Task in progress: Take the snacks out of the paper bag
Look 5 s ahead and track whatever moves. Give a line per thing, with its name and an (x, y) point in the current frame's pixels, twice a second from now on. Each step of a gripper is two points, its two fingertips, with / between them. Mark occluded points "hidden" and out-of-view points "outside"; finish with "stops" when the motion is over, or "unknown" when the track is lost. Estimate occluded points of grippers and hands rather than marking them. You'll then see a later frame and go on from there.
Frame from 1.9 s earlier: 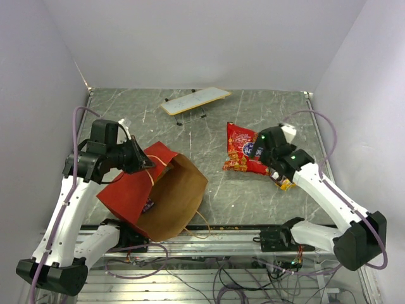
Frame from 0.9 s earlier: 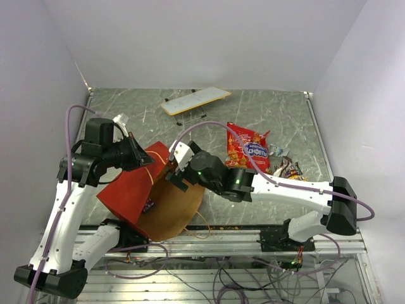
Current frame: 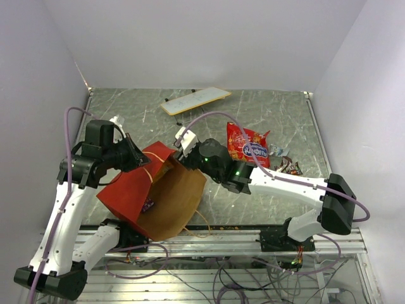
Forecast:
red paper bag: (153, 193) (158, 184) (171, 168) (177, 163) (182, 158) (182, 164) (180, 166) (179, 166) (177, 168) stops
purple-brown candy packet: (146, 202) (152, 196) (159, 177) (164, 172) (168, 168) (169, 167) (168, 167) (168, 166) (166, 167) stops
yellow candy packet: (159, 171) (164, 165) (178, 155) (185, 155) (191, 155) stops
silver snack packet: hidden hidden (151, 181) (152, 175) (153, 170) (154, 171) (153, 171) (153, 170) (152, 171) stops
robot's left gripper: (150, 160)/(150, 160) (153, 155)/(153, 155) (159, 140)/(159, 140) (168, 126)/(168, 126) (161, 148)/(161, 148) (168, 151)/(168, 151) (172, 144)/(172, 144) (172, 137)/(172, 137) (173, 135)/(173, 135) (176, 134)/(176, 134) (177, 136)/(177, 136)
robot's right gripper: (177, 153)/(184, 145) (182, 141)/(184, 139) (193, 128)/(193, 128) (208, 133)/(209, 133) (202, 141)/(202, 141) (212, 149)/(220, 142) (208, 161)/(221, 147) (176, 188)/(184, 178) (172, 185)/(178, 180) (166, 180)/(173, 175) (160, 176)/(175, 168)

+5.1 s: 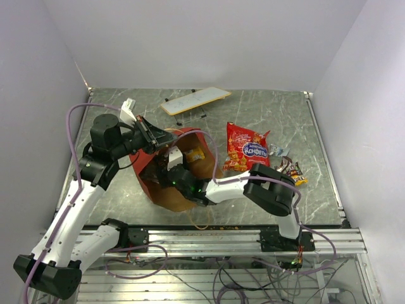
red paper bag: (176, 170) (173, 167) (173, 165) (173, 163) (172, 161) (172, 160) (174, 164) (175, 168) stops
purple-brown candy packet: (163, 167) (165, 162) (172, 163) (179, 163) (186, 163) (205, 144) (234, 149) (263, 162) (278, 166) hidden hidden
robot's left gripper: (177, 137)/(177, 137) (176, 140)/(176, 140) (170, 151)/(170, 151) (169, 153)/(169, 153) (171, 148)/(171, 148) (172, 145)/(172, 145) (171, 139)/(171, 139) (171, 141)/(171, 141) (171, 142)/(171, 142) stops
robot's right gripper: (158, 174)/(174, 166) (163, 176)/(173, 171) (168, 174)/(169, 174) (175, 174)/(175, 173) (194, 172)/(195, 171) (213, 156)/(214, 155) (263, 132)/(264, 133) (275, 162)/(275, 163) (275, 168)/(277, 169) (258, 153)/(268, 158) (205, 163)/(214, 155)

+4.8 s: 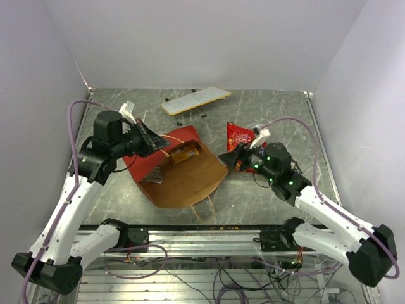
robot's left gripper: (170, 143)/(170, 143) (169, 145)/(169, 145) (170, 143)/(170, 143) (169, 143)/(169, 143) (170, 142)/(170, 142) (170, 140)/(170, 140) (171, 140)/(171, 140) (171, 137)/(171, 137) (169, 135)/(169, 135) (166, 136)/(166, 136) (165, 134)/(165, 134)
robot's right gripper: (220, 155)/(231, 152) (182, 187)/(186, 169) (177, 183)/(176, 164) (182, 179)/(178, 161) (176, 174)/(174, 156) (180, 173)/(178, 155) (176, 173)/(174, 156) (175, 168)/(174, 151) (175, 164)/(174, 153) (175, 160)/(174, 159) (177, 166)/(176, 165)

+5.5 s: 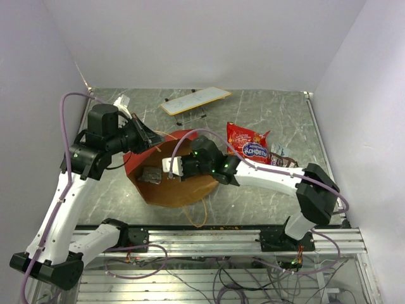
yellow candy packet: hidden (176, 160) (188, 143) (209, 125) (236, 117) (257, 133) (268, 155) (267, 161) (266, 161) hidden (266, 161)
robot's right gripper: (170, 168)/(170, 167) (172, 162)/(172, 162) (184, 143)/(185, 142) (201, 118)/(202, 117) (232, 106)/(233, 105) (282, 138)/(283, 138) (274, 150)/(275, 151) (267, 138)/(280, 142) (220, 128)/(234, 124) (187, 160)/(191, 144) (184, 187)/(181, 168)

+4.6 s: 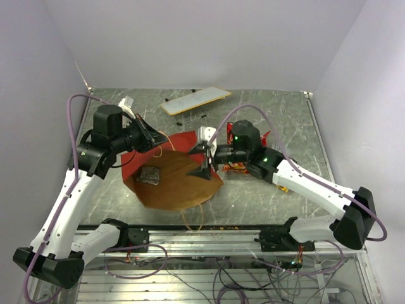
robot's left gripper: (168, 138)/(168, 138) (168, 141)/(168, 141) (168, 140)/(168, 140) (169, 139)/(169, 139) (171, 139)/(171, 139) (172, 140)/(172, 140) (175, 141)/(175, 141) (175, 142)/(175, 142) (175, 141)/(175, 141) (175, 141)/(175, 141) (173, 143)/(173, 143)
robot's right gripper: (186, 173)/(186, 154) (187, 183)/(186, 164) (182, 188)/(180, 171) (159, 194)/(160, 181) (149, 185)/(157, 171) (147, 185)/(158, 171) (149, 186)/(158, 170) (150, 187)/(152, 172) (156, 190)/(155, 177) (149, 178)/(148, 166) (149, 169)/(148, 161)

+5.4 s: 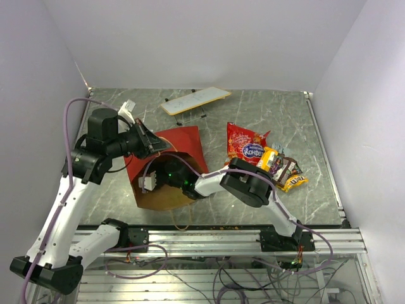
red paper bag: (168, 169) (165, 172) (161, 176) (172, 172) (182, 168) (188, 165) (177, 164) (156, 165) stops
silver snack packet: hidden hidden (166, 183) (187, 147) (209, 109) (237, 83) hidden hidden hidden hidden (261, 151)
robot's left gripper: (170, 145)/(170, 145) (163, 146)/(163, 146) (164, 145)/(164, 145) (169, 136)/(169, 136) (173, 125)/(173, 125) (151, 146)/(151, 146) (130, 152)/(133, 150) (106, 154)/(126, 142) (92, 146)/(117, 135) (92, 131)/(116, 119) (100, 113)/(124, 102)
robot's right gripper: (148, 167)/(148, 166) (153, 171)/(153, 170) (170, 187)/(170, 186) (187, 169)/(187, 168) (206, 106)/(206, 106) (240, 93)/(241, 93) (259, 125)/(260, 125) (259, 148)/(260, 148) (255, 156)/(258, 155) (244, 141)/(268, 138) (260, 105)/(285, 106)

